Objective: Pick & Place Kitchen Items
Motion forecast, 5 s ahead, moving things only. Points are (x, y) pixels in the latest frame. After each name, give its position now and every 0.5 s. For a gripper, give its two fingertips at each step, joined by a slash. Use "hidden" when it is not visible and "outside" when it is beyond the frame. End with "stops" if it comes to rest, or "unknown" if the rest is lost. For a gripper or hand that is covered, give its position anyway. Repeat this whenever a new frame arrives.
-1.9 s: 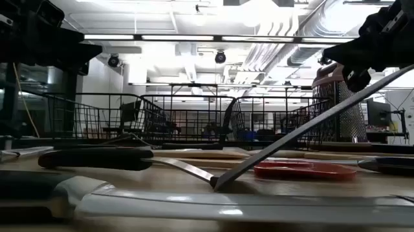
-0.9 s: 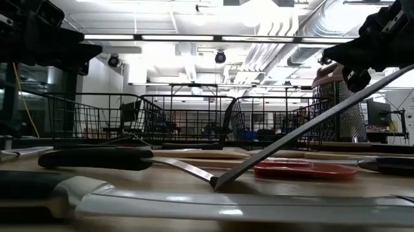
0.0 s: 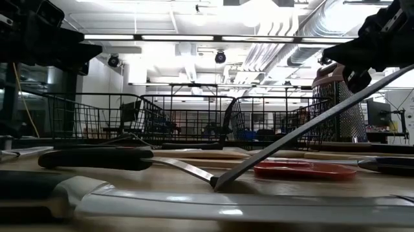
robot's right gripper: (324, 55)/(324, 55) (323, 54)/(323, 54) (322, 55)/(322, 55) (318, 63)/(318, 63) (333, 95)/(333, 95) (353, 128)/(353, 128) (359, 138)/(359, 138) (341, 134)/(341, 134) (341, 141)/(341, 141) (333, 140)/(332, 139) (334, 142)/(330, 142)

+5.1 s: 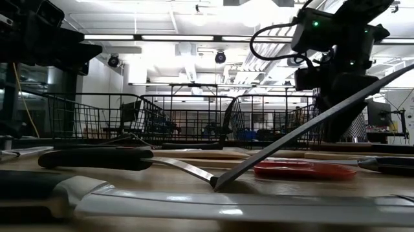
wooden spatula: (330, 155) (330, 155) (330, 155) (330, 155) (327, 126) (282, 61) (266, 51) (270, 79) (267, 99) (268, 115) (270, 121)
robot's right gripper: (331, 141)/(327, 141) (336, 157)/(331, 155) (339, 164)/(336, 162) (337, 159)/(336, 159) (321, 124)/(320, 125) (264, 44)/(264, 48) (257, 35)/(259, 37) (266, 76)/(268, 78) (268, 99)/(271, 100) (269, 114)/(272, 115) (268, 119)/(271, 120)

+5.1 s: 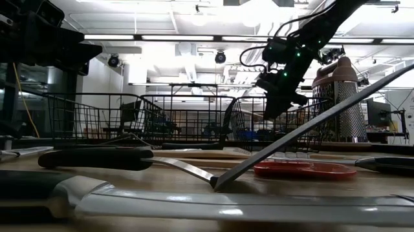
wooden spatula: (270, 122) (276, 130) (287, 142) stops
robot's right gripper: (268, 119)/(271, 120) (268, 120)/(273, 121) (263, 110)/(268, 112) (269, 75)/(273, 80) (309, 76)/(314, 81) (322, 87)/(327, 91) (329, 130)/(334, 130) (317, 145)/(326, 145) (326, 162)/(333, 159) (329, 164)/(334, 162) (327, 158)/(330, 157)

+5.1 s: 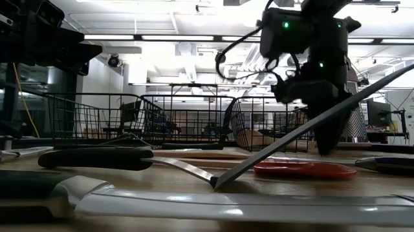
slotted wooden spoon: (374, 155) (352, 119) (313, 86) (260, 47) (258, 47) (280, 79) (288, 100) (298, 114) (291, 125) (284, 136) (283, 139)
robot's right gripper: (323, 151)/(326, 151) (283, 95)/(286, 98) (249, 23)/(250, 27) outside outside (262, 29)/(265, 31) (260, 56)/(262, 57) (256, 78)/(259, 79) (253, 79)/(259, 81) (258, 56)/(263, 61) (280, 67)/(282, 70)

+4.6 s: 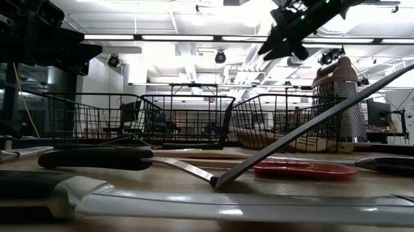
robot's right gripper: (260, 53)/(265, 58) (284, 68)/(285, 69) (300, 99)/(300, 99) (286, 111)/(286, 111) (273, 103)/(273, 103) (304, 103)/(304, 103) (348, 102)/(348, 104) (370, 93)/(375, 107) outside outside outside

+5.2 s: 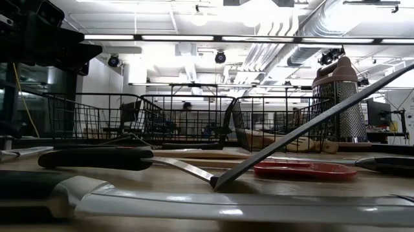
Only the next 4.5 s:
long wooden turner: (378, 148) (378, 148) (378, 148) (391, 132) (354, 90) (301, 61) (270, 55) (274, 83) (274, 104) (277, 113)
robot's right gripper: outside outside outside outside (347, 63)/(349, 67) (272, 30)/(274, 33) (267, 50)/(270, 50) (268, 80)/(271, 80) (270, 104)/(273, 104) (271, 109)/(275, 110)

